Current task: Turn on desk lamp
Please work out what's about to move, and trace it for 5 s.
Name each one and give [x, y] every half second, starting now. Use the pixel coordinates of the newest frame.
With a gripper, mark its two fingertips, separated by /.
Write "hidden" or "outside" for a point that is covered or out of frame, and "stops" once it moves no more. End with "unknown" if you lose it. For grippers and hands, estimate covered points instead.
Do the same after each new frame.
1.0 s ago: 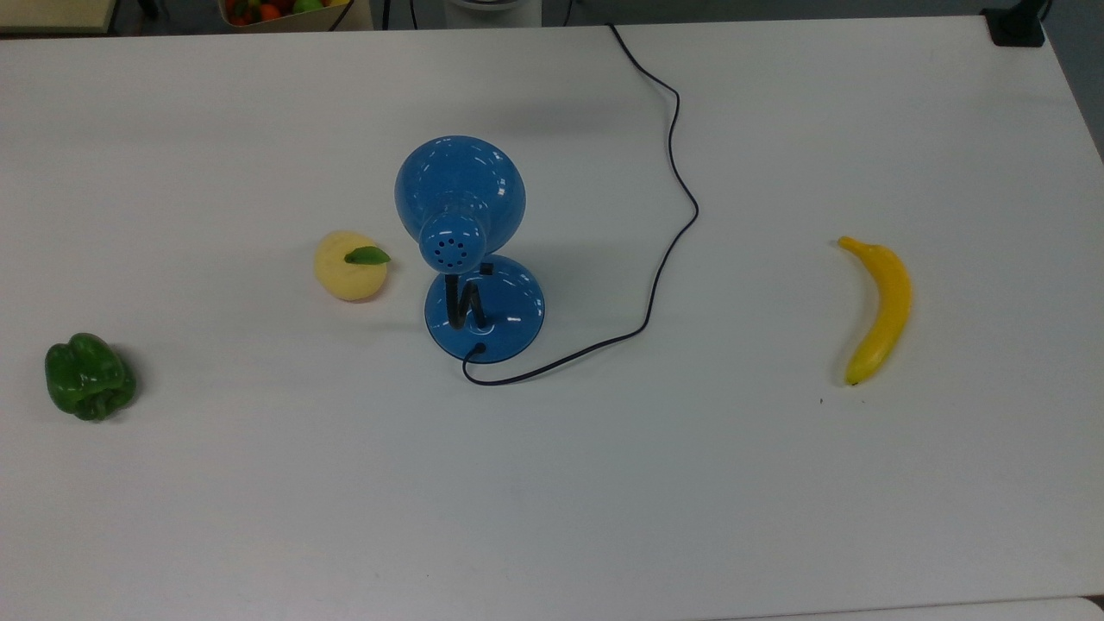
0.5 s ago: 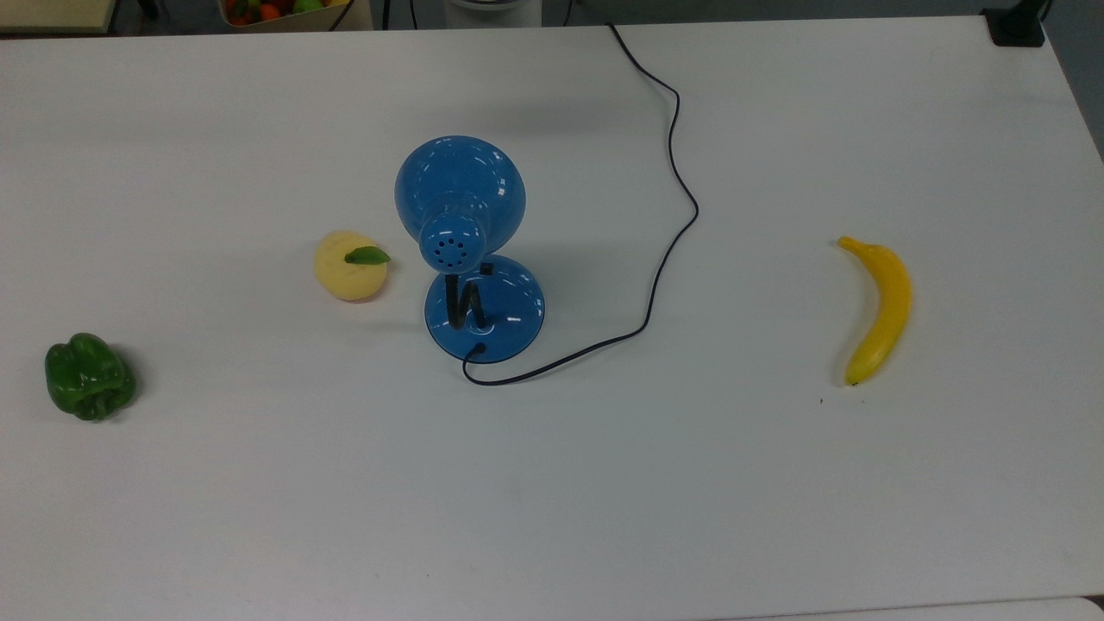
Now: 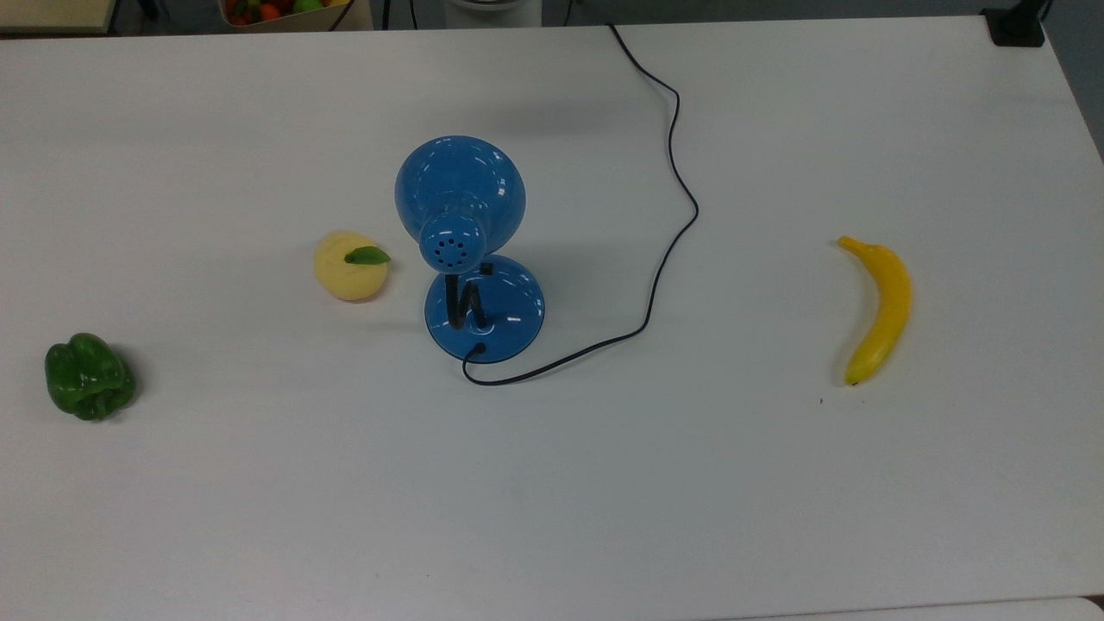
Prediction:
black robot gripper: outside outside outside [414, 74]/[423, 74] [432, 132]/[439, 132] [451, 191]/[458, 191] [465, 236]/[472, 236] [467, 255]/[474, 255] [473, 268]/[480, 268] [475, 279]/[482, 279] [484, 279]/[491, 279]

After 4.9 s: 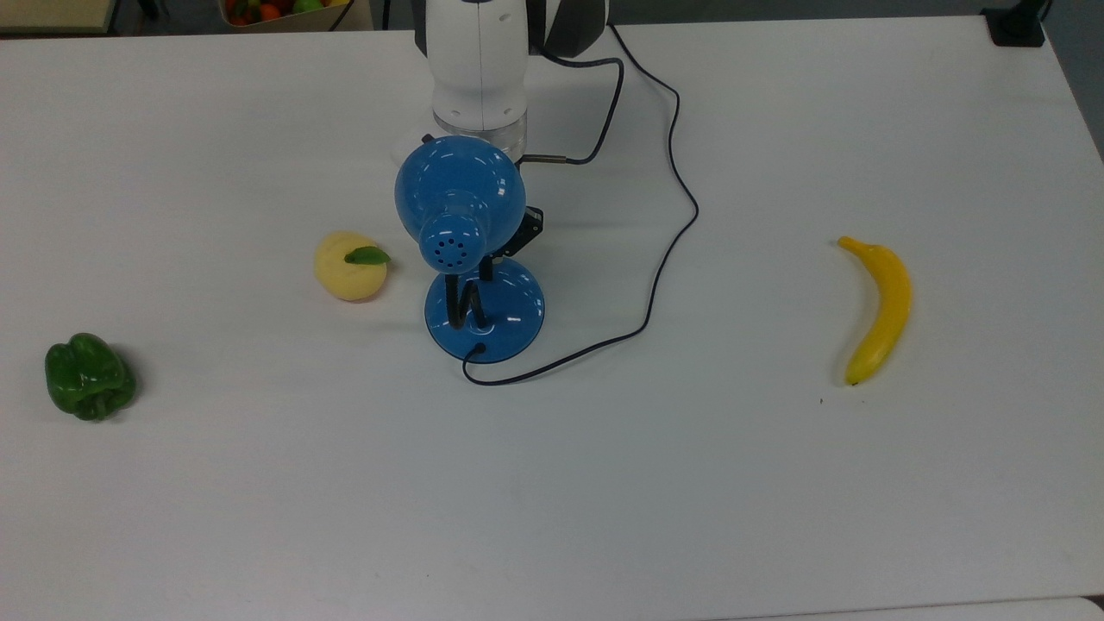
black robot gripper: [483, 279]/[490, 279] [488, 278]/[495, 278] [488, 278]/[495, 278] [488, 278]/[495, 278] [486, 281]/[493, 281] [482, 281]/[489, 281] [470, 237]/[477, 237] [462, 179]/[469, 179] outside outside outside

